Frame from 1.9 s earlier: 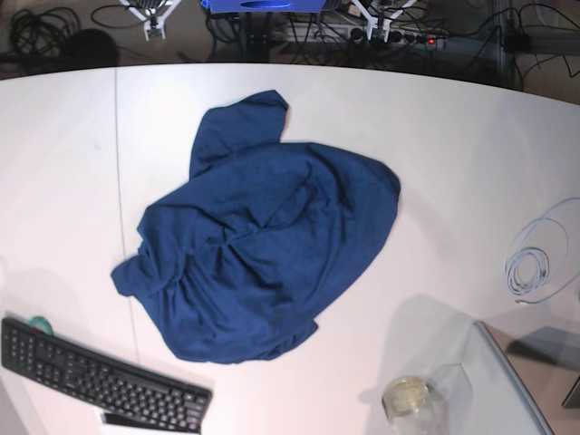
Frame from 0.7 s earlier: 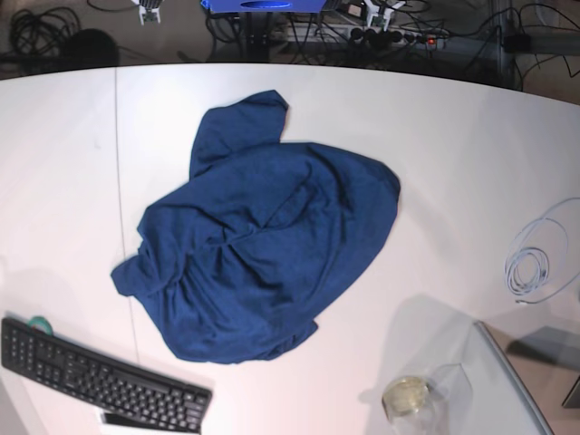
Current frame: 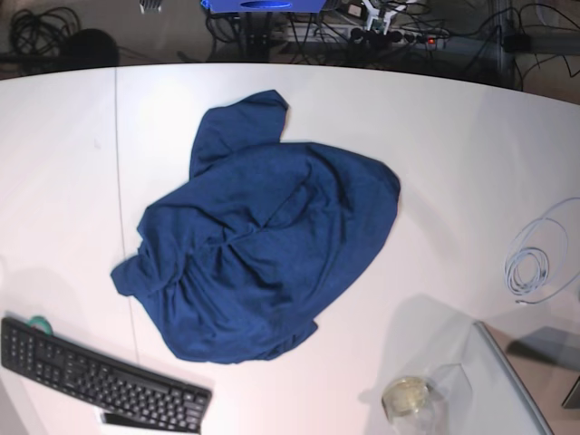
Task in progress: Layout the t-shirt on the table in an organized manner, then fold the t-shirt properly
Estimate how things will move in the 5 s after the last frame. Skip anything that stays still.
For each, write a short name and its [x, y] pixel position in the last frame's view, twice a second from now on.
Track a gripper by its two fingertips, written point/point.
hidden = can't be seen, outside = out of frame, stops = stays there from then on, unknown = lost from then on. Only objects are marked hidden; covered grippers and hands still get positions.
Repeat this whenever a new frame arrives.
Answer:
blue long-sleeved t-shirt: [258, 237] [258, 237] [258, 237] [258, 237] [258, 237] [258, 237] [255, 236] [248, 234] [247, 234] [244, 235] [233, 242]
robot's left gripper: outside [399, 4]/[399, 4] [419, 89]/[418, 89] [424, 144]/[424, 144] [440, 138]/[424, 138] [440, 137]/[423, 137] [432, 135]/[415, 135] [413, 141]/[395, 141] [409, 158]/[369, 159] [401, 169]/[365, 173] [369, 215]/[367, 214]
robot's right gripper: outside outside [76, 99]/[74, 99] [114, 296]/[88, 284] [171, 289]/[145, 281] [149, 270]/[149, 270] [88, 240]/[88, 240] [53, 188]/[53, 188] [55, 188]/[55, 188] [56, 188]/[55, 187] [76, 193]/[76, 193]

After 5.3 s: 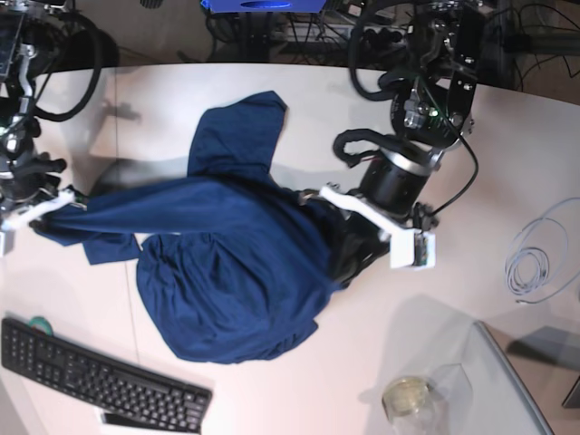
blue long-sleeved t-shirt: [227, 247] [205, 247] [187, 245] [187, 236] [186, 227] [185, 221] [185, 219] [188, 217] [188, 217] [185, 221] [180, 222]
robot's left gripper: [339, 271]/[337, 271] [138, 244]/[136, 243] [135, 220]/[93, 179] [234, 166]/[234, 166] [256, 128]/[256, 128] [326, 130]/[326, 130] [367, 161]/[367, 161] [403, 139]/[403, 139] [394, 147]/[394, 147] [368, 145]/[368, 145] [421, 172]/[421, 172]
robot's right gripper: [40, 232]/[39, 232] outside outside [23, 215]/[7, 208] [45, 210]/[44, 210] outside [128, 183]/[96, 184] [210, 194]/[175, 206] [249, 188]/[217, 203] [234, 194]/[233, 195] [111, 200]/[109, 200]

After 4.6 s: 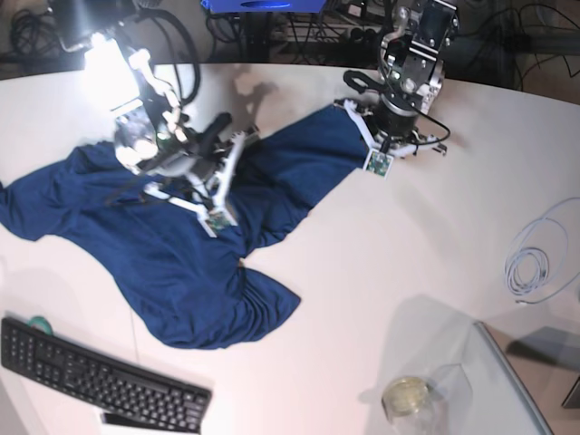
blue long-sleeved t-shirt: [184, 222] [179, 222] [179, 218] [182, 215] [183, 215] [183, 215] [184, 214] [189, 206] [190, 202] [191, 202] [201, 202]
robot's left gripper: [372, 155]/[372, 155] [429, 169]/[429, 169] [428, 190]/[428, 190] [470, 212]/[470, 212] [482, 198]/[464, 202] [517, 166]/[493, 175] [515, 162]/[490, 171] [428, 204]/[400, 206] [309, 285]/[281, 287] [341, 254]/[315, 262] [312, 281]/[286, 287]
robot's right gripper: [226, 190]/[224, 191] [91, 185]/[89, 185] [119, 127]/[118, 127] [127, 125]/[125, 125] [124, 174]/[104, 174] [186, 258]/[137, 270] [195, 257]/[157, 274] [211, 247]/[209, 247] [209, 239]/[207, 240] [205, 233]/[202, 234] [206, 234]/[203, 235]

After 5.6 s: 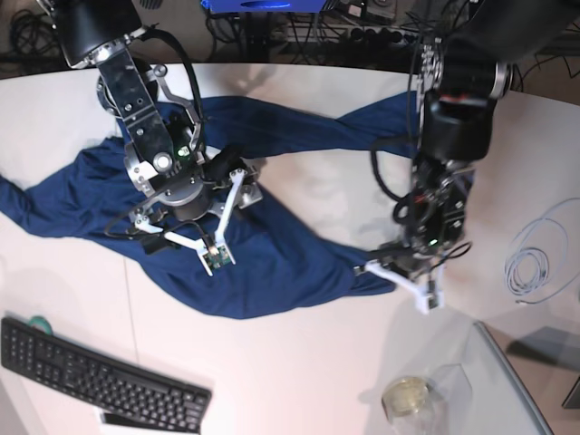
blue long-sleeved t-shirt: [215, 202] [263, 183] [267, 179] [267, 179] [264, 186] [263, 190] [264, 188] [265, 187] [258, 183] stops
robot's left gripper: [385, 276]/[385, 277] [506, 212]/[505, 213] [508, 207]/[507, 207] [508, 204]/[507, 204] [486, 225]/[486, 225] [476, 220]/[475, 221] [475, 208]/[474, 208] [474, 227]/[473, 227] [434, 224]/[433, 224] [453, 210]/[421, 220] [457, 175]/[436, 189]
robot's right gripper: [237, 222]/[183, 245] [116, 195]/[61, 183] [141, 177]/[101, 158] [89, 226]/[87, 226] [80, 294]/[74, 291] [138, 201]/[108, 191] [174, 173]/[150, 164] [151, 158]/[150, 158] [119, 151]/[119, 151] stops

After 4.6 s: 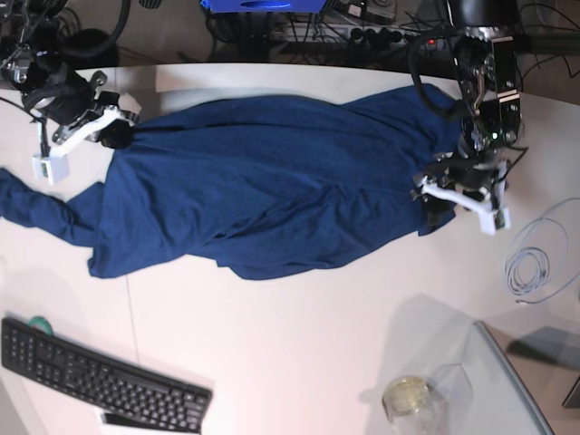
blue long-sleeved t-shirt: [256, 182] [256, 182] [256, 182] [251, 195] [177, 317] [196, 287] [254, 220] [256, 218] [261, 246] [266, 252] [268, 245]
robot's left gripper: [462, 205]/[429, 217] [453, 173]/[433, 187] [445, 187]/[445, 187] [444, 257]/[443, 257] outside [453, 326]/[452, 326] [444, 158]/[443, 158] [455, 171]/[455, 172] [457, 239]/[456, 240] [452, 200]/[451, 200] [453, 180]/[452, 181]
robot's right gripper: [120, 150]/[119, 150] [120, 149]/[120, 149] [120, 149]/[119, 149] [116, 202]/[116, 202] outside [21, 228]/[20, 228] [96, 131]/[96, 131] [85, 148]/[85, 148] [121, 309]/[116, 308] [141, 197]/[111, 194] [175, 181]/[151, 182]

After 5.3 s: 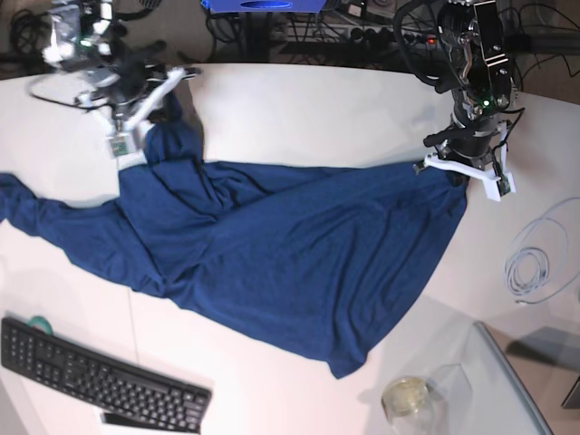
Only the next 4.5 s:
blue long-sleeved t-shirt: [268, 241] [259, 241] [268, 243] [271, 244] [275, 246] [278, 245] [271, 231] [259, 207] [256, 198] [256, 198]
robot's left gripper: [453, 180]/[452, 181] [452, 180]/[451, 180] [428, 171]/[427, 171] [433, 166]/[432, 166] [435, 163]/[434, 163] [462, 160]/[461, 160] [472, 164]/[471, 164] [473, 164]/[472, 164] [472, 154]/[471, 154] [472, 154]/[471, 154]
robot's right gripper: [157, 127]/[155, 127] outside [35, 269]/[33, 269] [312, 307]/[276, 320] [134, 232]/[108, 205] [111, 233]/[96, 216] [69, 192]/[68, 191] [50, 117]/[43, 106] [75, 122]/[59, 100] [93, 117]/[84, 92]

